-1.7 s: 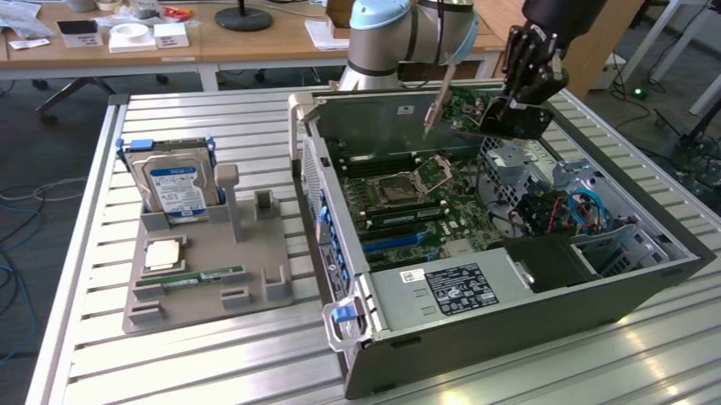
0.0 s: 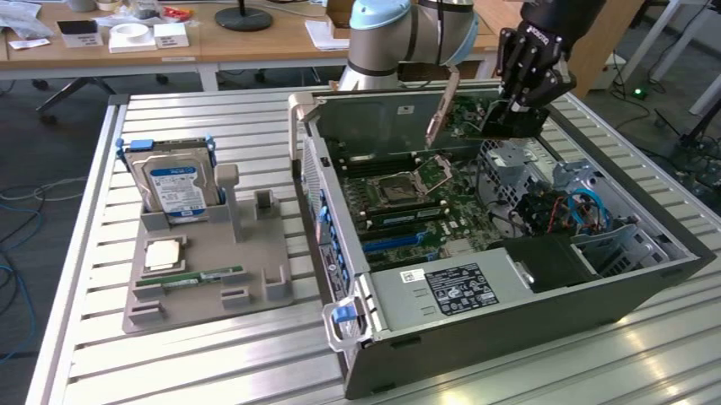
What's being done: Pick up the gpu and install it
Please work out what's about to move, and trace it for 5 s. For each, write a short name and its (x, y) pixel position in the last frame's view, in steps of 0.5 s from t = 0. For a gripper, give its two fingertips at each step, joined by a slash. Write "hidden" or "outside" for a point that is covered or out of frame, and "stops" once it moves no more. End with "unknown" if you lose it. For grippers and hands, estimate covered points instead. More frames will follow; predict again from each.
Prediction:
graphics card: (491, 116) (490, 118) (489, 120) (487, 122) (483, 124) (478, 125) (475, 127) (473, 132) (469, 139) (466, 150) (465, 152)
gripper: (498, 116)/(503, 123) (497, 118)/(502, 125) (496, 120)/(501, 128) (495, 121)/(500, 128) (491, 121)/(496, 129) (485, 122)/(490, 130) (482, 124)/(487, 131) (481, 128)/(486, 136) (478, 133)/(483, 141) (471, 147)/(475, 155) (471, 147)/(475, 155)

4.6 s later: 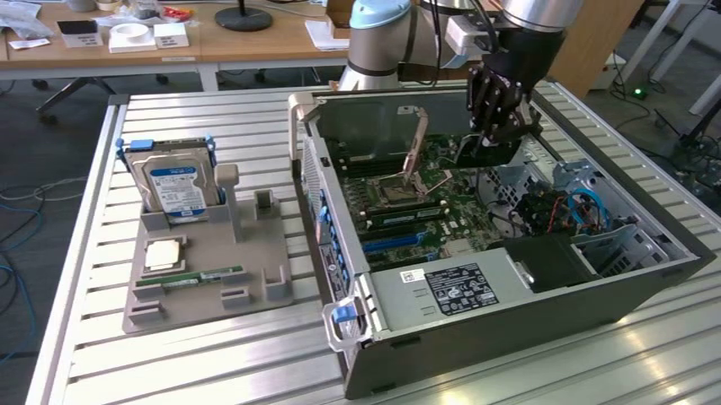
graphics card: (465, 152) (465, 152) (465, 152) (463, 152) (460, 153) (459, 154) (458, 156) (458, 159) (456, 161) stops
gripper: (471, 147)/(475, 155) (471, 147)/(475, 155) (471, 147)/(475, 155) (468, 148)/(473, 156) (465, 148)/(470, 156) (464, 149)/(469, 157) (465, 151)/(469, 159) (465, 154)/(469, 162) (462, 155)/(467, 164) stops

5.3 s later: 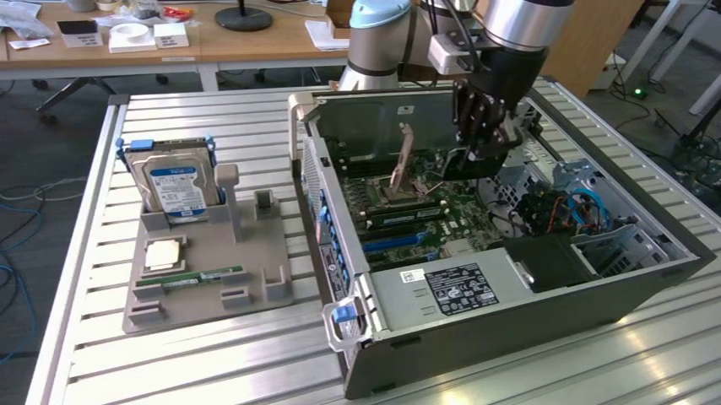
graphics card: (452, 165) (450, 167) (449, 168) (449, 169) (448, 170) (446, 171) (445, 173) (443, 174) (441, 176) (439, 179) (437, 181)
gripper: (457, 160)/(462, 168) (456, 161)/(461, 169) (455, 162)/(460, 171) (455, 163)/(460, 171) (453, 163)/(458, 172) (452, 165)/(457, 173) (450, 166)/(455, 174) (449, 168)/(454, 177) (448, 170)/(452, 179) (445, 173)/(450, 182) (442, 176)/(447, 185)

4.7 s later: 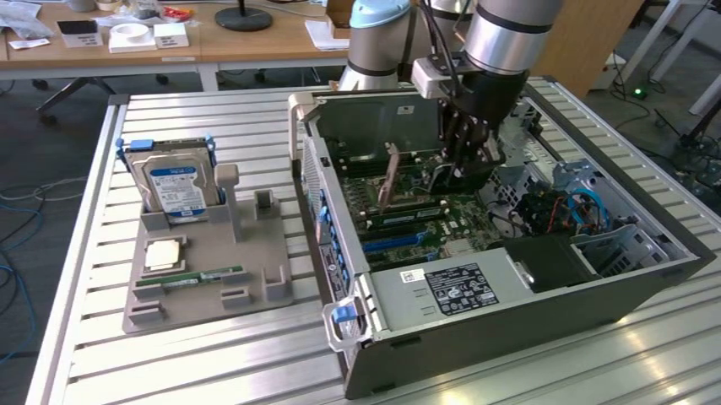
graphics card: (438, 180) (436, 182) (434, 184) (432, 186) (430, 188) (429, 189) (428, 190) (427, 192) stops
gripper: (444, 175)/(448, 183) (442, 177)/(446, 186) (440, 179)/(444, 188) (438, 182)/(442, 191) (436, 184)/(440, 193) (435, 185)/(439, 193) (434, 185)/(439, 194) stops

